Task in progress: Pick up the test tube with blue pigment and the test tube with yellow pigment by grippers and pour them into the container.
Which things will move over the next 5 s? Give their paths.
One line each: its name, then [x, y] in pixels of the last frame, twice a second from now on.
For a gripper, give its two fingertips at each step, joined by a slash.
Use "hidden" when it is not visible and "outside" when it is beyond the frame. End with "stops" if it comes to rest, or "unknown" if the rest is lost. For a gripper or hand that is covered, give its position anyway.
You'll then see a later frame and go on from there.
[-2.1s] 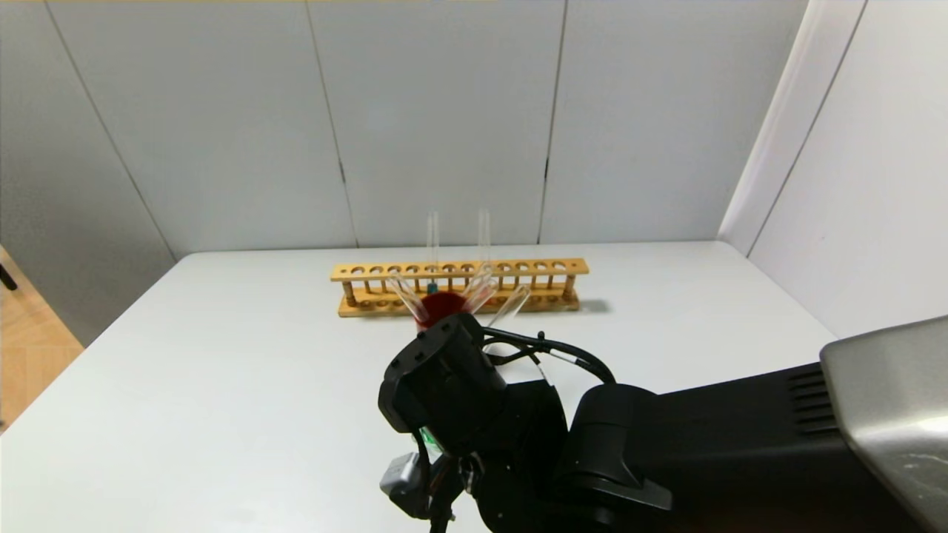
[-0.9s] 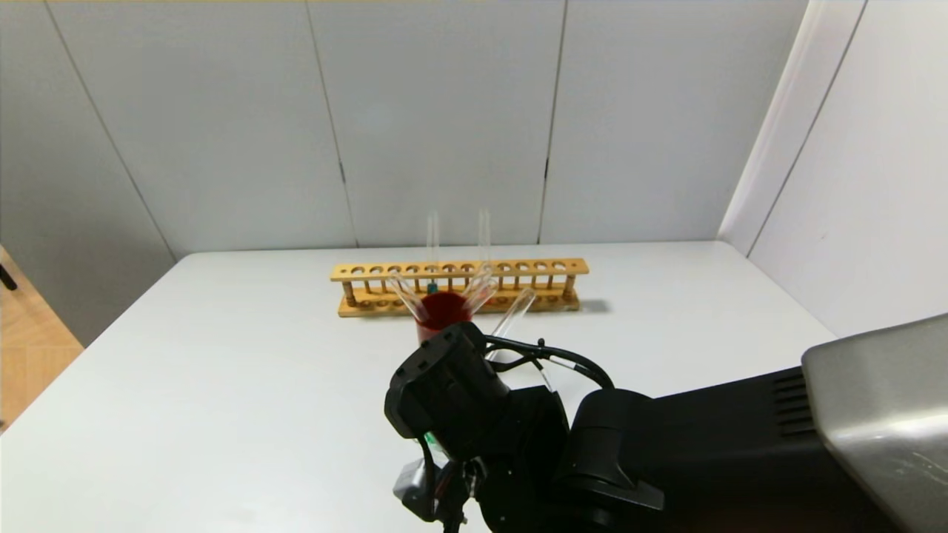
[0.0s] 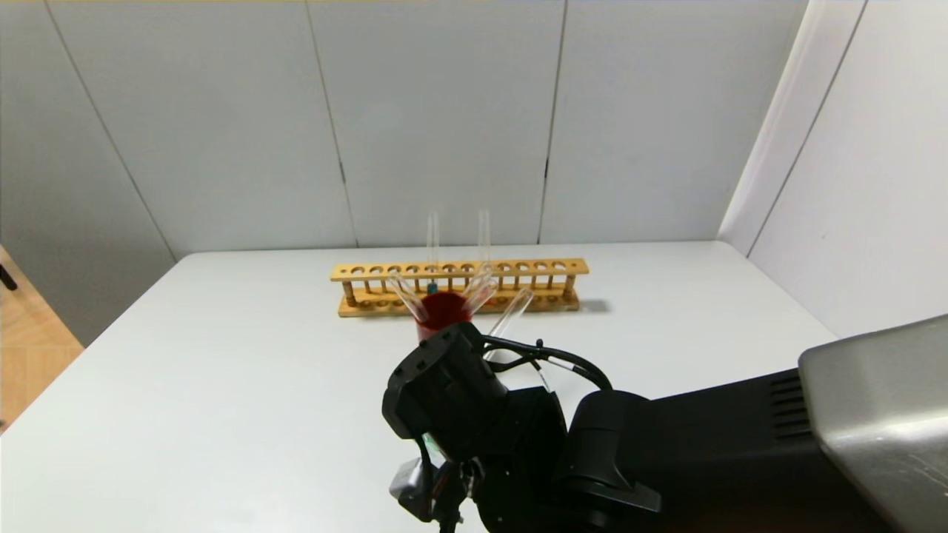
clear glass test tube: [480, 354] [473, 343] [456, 352] [454, 339] [451, 321] [452, 295] [461, 274] [460, 249] [451, 248] [443, 255] [437, 261]
black robot gripper: [476, 373]/[464, 363] [469, 358]/[459, 346] [449, 364]/[443, 351] [445, 347]/[448, 333] [440, 327]/[452, 313] [441, 299]/[458, 292] [451, 272]/[469, 268] [450, 240]/[468, 238] [441, 238]/[459, 237] [434, 247]/[451, 245] [428, 253]/[444, 250]

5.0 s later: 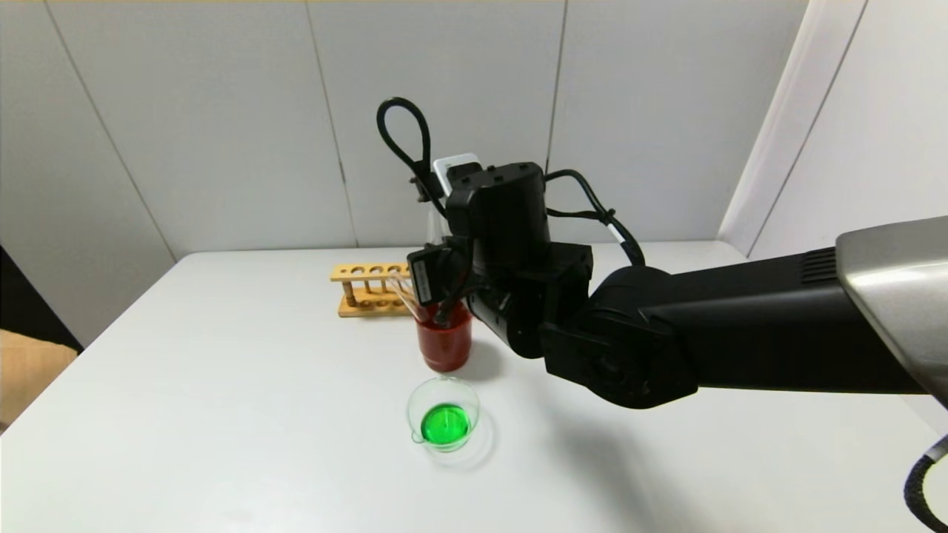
clear glass test tube: [437, 261] [434, 270] [430, 285] [426, 299] [425, 305] stops
black robot gripper: [428, 253]/[444, 250] [425, 262]/[442, 259] [421, 275]/[436, 271] [416, 289]/[431, 283] [409, 294]/[440, 286] [401, 294]/[454, 284] [417, 252]/[482, 245] [459, 200]/[527, 198] [505, 184]/[575, 185] [609, 127]/[683, 132] outside

